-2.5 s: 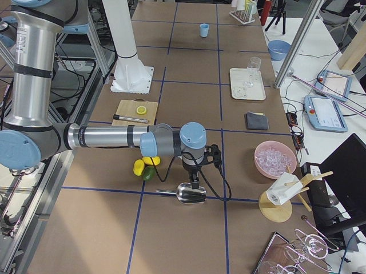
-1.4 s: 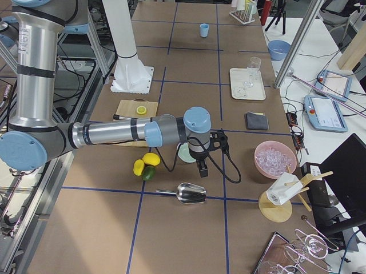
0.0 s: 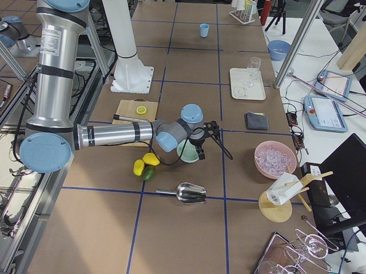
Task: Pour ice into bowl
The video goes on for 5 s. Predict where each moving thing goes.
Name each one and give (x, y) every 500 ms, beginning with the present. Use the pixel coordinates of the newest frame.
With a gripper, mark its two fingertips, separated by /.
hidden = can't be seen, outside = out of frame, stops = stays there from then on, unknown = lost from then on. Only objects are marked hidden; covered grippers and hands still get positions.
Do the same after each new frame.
green bowl: (189, 152) (190, 152) (191, 147) (192, 140) (195, 128) (199, 95) (197, 71) (196, 59) stops
robot's right gripper: (198, 143)/(202, 158) (194, 153)/(198, 167) (193, 160)/(195, 165) (195, 153)/(196, 154) (199, 120)/(199, 121) (198, 87)/(198, 87) (194, 67)/(194, 68) (196, 66)/(196, 66) (197, 64)/(196, 68) (206, 56)/(206, 65) (221, 75)/(224, 87)

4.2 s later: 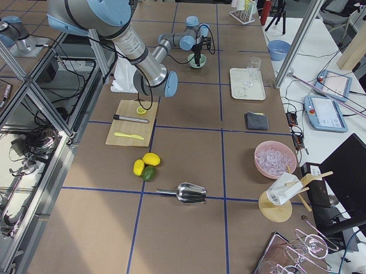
robot's left gripper: outside outside outside outside outside outside/(211, 4) (205, 10)/(202, 15) (199, 20)/(197, 25) (199, 23)/(198, 27) (201, 25)/(200, 30) (203, 27)/(202, 33)
robot's right gripper: (199, 59)/(199, 67) (213, 61)/(214, 71) (225, 93)/(231, 105) (229, 134)/(238, 150) (221, 153)/(229, 171) (217, 157)/(224, 175) (216, 158)/(223, 177) stops

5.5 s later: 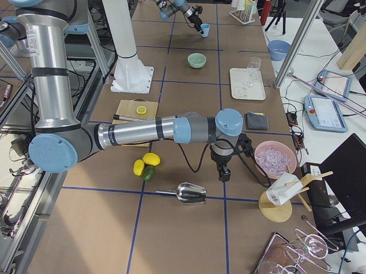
light blue cup: (205, 30) (205, 30) (205, 30) (206, 30) (208, 28) (210, 26) (212, 30) (213, 34) (213, 38) (210, 41) (208, 42)
robot's left gripper: (204, 29)/(203, 34) (205, 30)/(204, 35) (206, 31)/(205, 36) (206, 31)/(205, 35) (209, 28)/(206, 33) (213, 27)/(209, 32) (219, 25)/(215, 31) (221, 28)/(217, 36) (216, 38)/(212, 47) (213, 40)/(210, 48) (212, 38)/(209, 45)
robot's right gripper: (214, 160)/(221, 179) (214, 160)/(222, 178) (215, 159)/(222, 178) (215, 159)/(222, 178) (215, 159)/(222, 178) (215, 160)/(222, 179) (213, 163)/(219, 182) (209, 167)/(215, 187) (208, 168)/(213, 189) stops

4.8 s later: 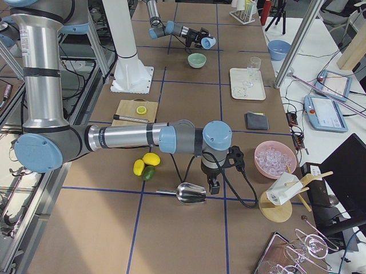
light blue cup: (208, 42) (208, 42) (208, 41) (205, 42) (204, 42) (204, 41) (203, 38) (203, 35) (203, 33) (203, 31) (201, 30)
robot's left gripper: (213, 39)/(210, 46) (212, 38)/(209, 44) (212, 38)/(209, 42) (209, 39)/(207, 43) (209, 40)/(206, 43) (209, 39)/(206, 43) (208, 33)/(206, 39) (207, 32)/(204, 41) (207, 32)/(204, 38) stops
robot's right gripper: (207, 169)/(212, 190) (207, 170)/(211, 190) (206, 171)/(211, 191) (205, 171)/(210, 192) (205, 172)/(210, 192) (205, 172)/(210, 193) (205, 171)/(210, 192) (206, 171)/(210, 192) (204, 170)/(208, 191) (201, 169)/(205, 190) (199, 171)/(203, 192)

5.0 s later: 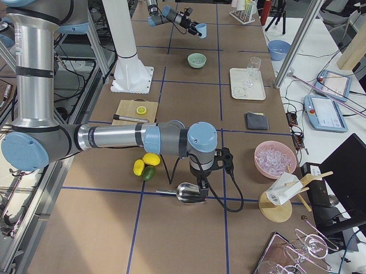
robot's left gripper: (204, 32)/(202, 36) (204, 27)/(203, 31) (203, 29)/(203, 33) (203, 30)/(202, 34) (202, 29)/(201, 35) (203, 28)/(202, 33) (205, 23)/(205, 28) (213, 10)/(211, 18) outside/(215, 1) outside outside
robot's right gripper: (199, 171)/(203, 192) (199, 171)/(202, 192) (198, 171)/(202, 192) (198, 172)/(202, 193) (199, 171)/(202, 192) (199, 171)/(203, 192) (200, 170)/(204, 191) (201, 167)/(205, 188) (203, 155)/(208, 175) (207, 135)/(214, 153) (214, 100)/(221, 116)

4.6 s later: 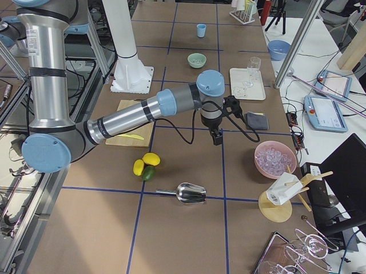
green bowl: (197, 60) (197, 60) (197, 60) (197, 60) (197, 60) (197, 60) (197, 60) (197, 59) (203, 58) (207, 71) (210, 97)
robot's right gripper: (209, 127)/(216, 145) (214, 91)/(221, 105) (207, 65)/(211, 77) (203, 51)/(204, 61) (206, 53)/(206, 62) (200, 59)/(200, 67) (198, 63)/(198, 68) (198, 65)/(198, 65) (205, 63)/(205, 64) (218, 76)/(219, 76) (230, 103)/(230, 103)

